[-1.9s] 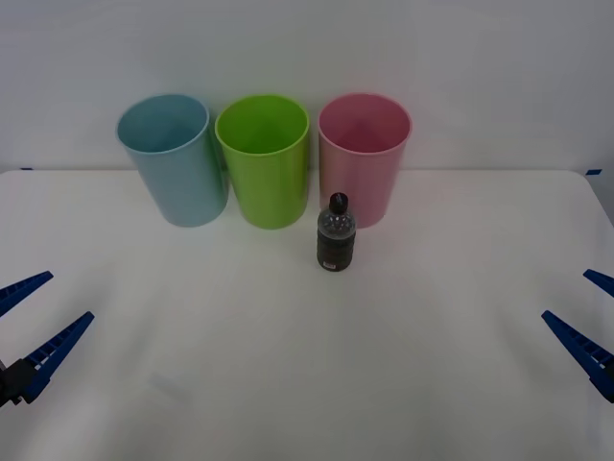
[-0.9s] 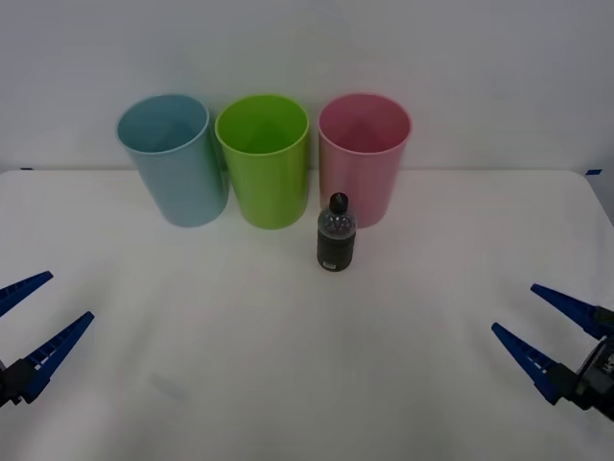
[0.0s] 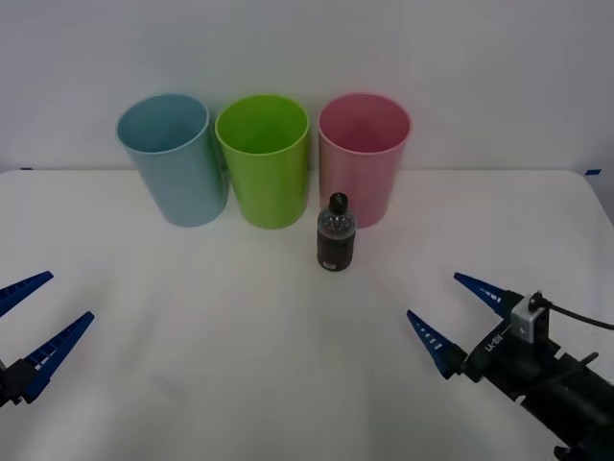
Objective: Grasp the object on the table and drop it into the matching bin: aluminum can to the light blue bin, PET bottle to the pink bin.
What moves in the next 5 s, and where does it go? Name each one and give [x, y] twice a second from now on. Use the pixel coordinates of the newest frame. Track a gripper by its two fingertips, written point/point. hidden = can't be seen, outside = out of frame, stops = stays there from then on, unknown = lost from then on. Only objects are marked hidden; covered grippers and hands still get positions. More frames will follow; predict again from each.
PET bottle with black cap and label: [336, 235] [336, 235] [336, 235] [336, 235] [336, 235] [335, 235] [333, 236] [331, 235] [341, 239] [366, 206] [393, 166]
robot's right gripper: [410, 310]/[453, 276] [377, 294]/[424, 266] [346, 280]/[392, 254] [322, 262]/[368, 238] [309, 247]/[354, 225] [303, 239]/[348, 218] [306, 237]/[342, 220] [317, 231]/[329, 226] [324, 233]/[336, 227] [335, 220]/[348, 214] [360, 179]/[374, 171]

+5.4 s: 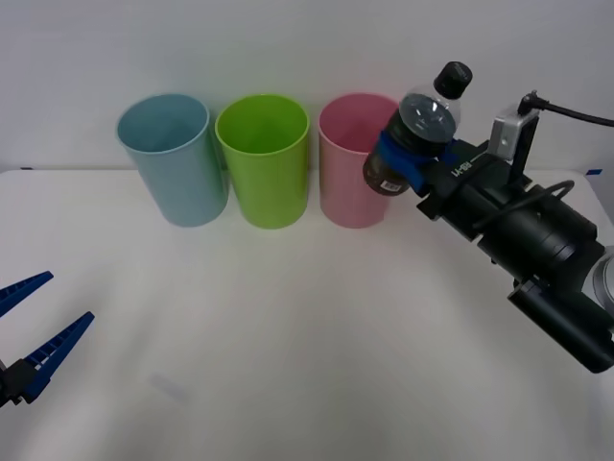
PET bottle with black cap and label: [414, 134] [401, 102] [387, 70] [377, 69] [369, 72] [349, 162] [352, 167] [359, 169] stops
robot's right gripper: [385, 125]/[399, 118] [391, 75]/[404, 71] [367, 61]/[380, 58] [351, 59]/[364, 56] [342, 61]/[373, 54] [340, 69]/[389, 55] [368, 94]/[414, 76] [395, 153]/[440, 128] [421, 231]/[465, 193] [442, 303]/[485, 253] [460, 348]/[501, 296]

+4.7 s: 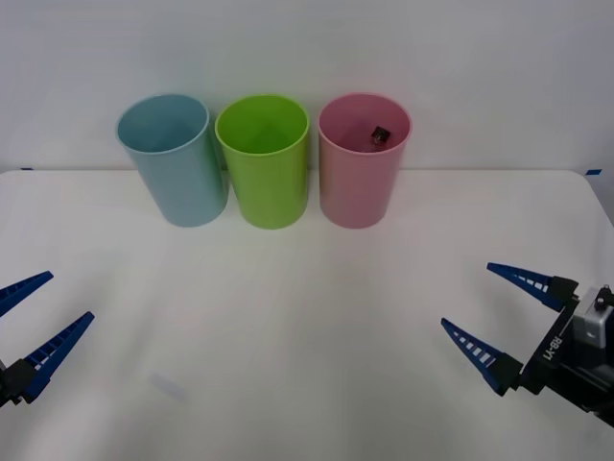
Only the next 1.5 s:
robot's right gripper: [448, 320]/[491, 270] [468, 360]/[507, 306] [489, 385]/[520, 330] [495, 389]/[524, 334]

